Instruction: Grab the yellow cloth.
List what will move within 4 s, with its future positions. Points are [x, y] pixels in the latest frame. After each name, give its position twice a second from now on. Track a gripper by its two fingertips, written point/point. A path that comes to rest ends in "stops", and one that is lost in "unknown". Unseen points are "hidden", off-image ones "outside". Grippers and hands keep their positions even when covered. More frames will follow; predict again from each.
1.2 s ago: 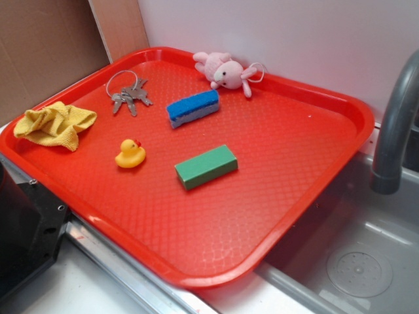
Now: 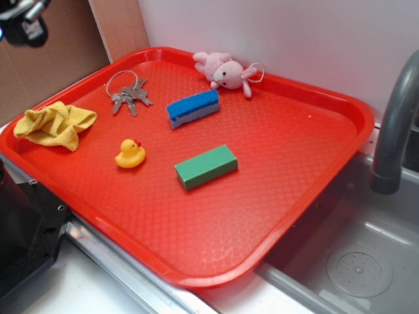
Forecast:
yellow cloth: [55, 125] [55, 125] [55, 125] [58, 120] [64, 114] [74, 101] [90, 75] [107, 49] [117, 33]
robot's right gripper: outside/[32, 35] outside/[27, 83] [8, 120]/[48, 126] [12, 131]/[53, 137] [28, 117]/[63, 123] [44, 119]/[60, 122] [40, 116]/[51, 118] [57, 61]/[68, 63] [80, 24]/[91, 24]

